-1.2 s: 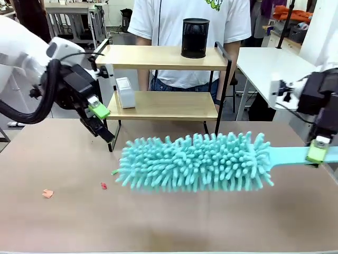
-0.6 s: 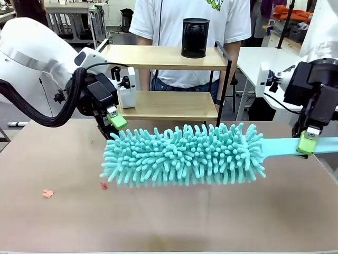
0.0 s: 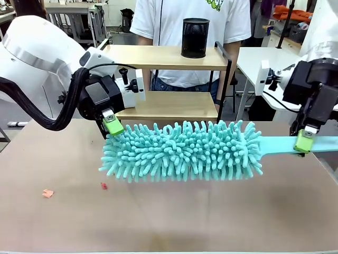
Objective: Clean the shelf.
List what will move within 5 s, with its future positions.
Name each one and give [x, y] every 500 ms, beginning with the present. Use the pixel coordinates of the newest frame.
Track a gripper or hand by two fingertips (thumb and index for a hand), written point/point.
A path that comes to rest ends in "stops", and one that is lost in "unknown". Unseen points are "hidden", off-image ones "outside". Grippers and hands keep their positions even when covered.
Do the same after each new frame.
turquoise microfiber duster: [222, 151] [221, 149] [221, 149] [216, 148] [211, 147] [206, 146] [149, 115] [92, 84] [35, 53] [45, 66] [55, 79]
robot's left gripper: [121, 136]/[131, 161] [138, 155]/[139, 159] [145, 154]/[146, 155] [142, 157]/[143, 161] [141, 157]/[143, 161] [130, 147]/[132, 151] [51, 88]/[58, 93] [18, 50]/[22, 55] [29, 68]/[32, 73] [47, 93]/[49, 97] [50, 90]/[51, 95]
robot's right gripper: [299, 155]/[302, 152] [298, 153]/[301, 150] [298, 153]/[301, 150] [298, 153]/[301, 150] [294, 157]/[311, 135] [299, 153]/[318, 130] [325, 140]/outside [318, 122]/[337, 91] stops

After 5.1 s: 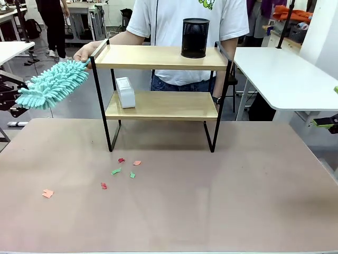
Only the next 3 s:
turquoise microfiber duster: [57, 81] [59, 80] [66, 71] [90, 46] [119, 26] [134, 29] [143, 30]
hand on the left: [83, 60]/[76, 61] [87, 60]/[80, 60] [92, 55]/[86, 57] [109, 55]/[105, 58] [130, 60]/[128, 63] [141, 61]/[144, 64] [148, 61]/[153, 65]
robot's left gripper: [50, 91]/[51, 95] [49, 87]/[52, 100] [48, 84]/[52, 101] [35, 64]/[49, 94] [55, 78]/[71, 110] [79, 101]/[88, 129] [76, 95]/[86, 124]
robot's right gripper: [317, 123]/[337, 92] [317, 123]/[337, 92] [317, 123]/[337, 92] [317, 123]/[337, 92] [299, 129]/[316, 98] [264, 130]/[274, 100] [269, 131]/[280, 101]

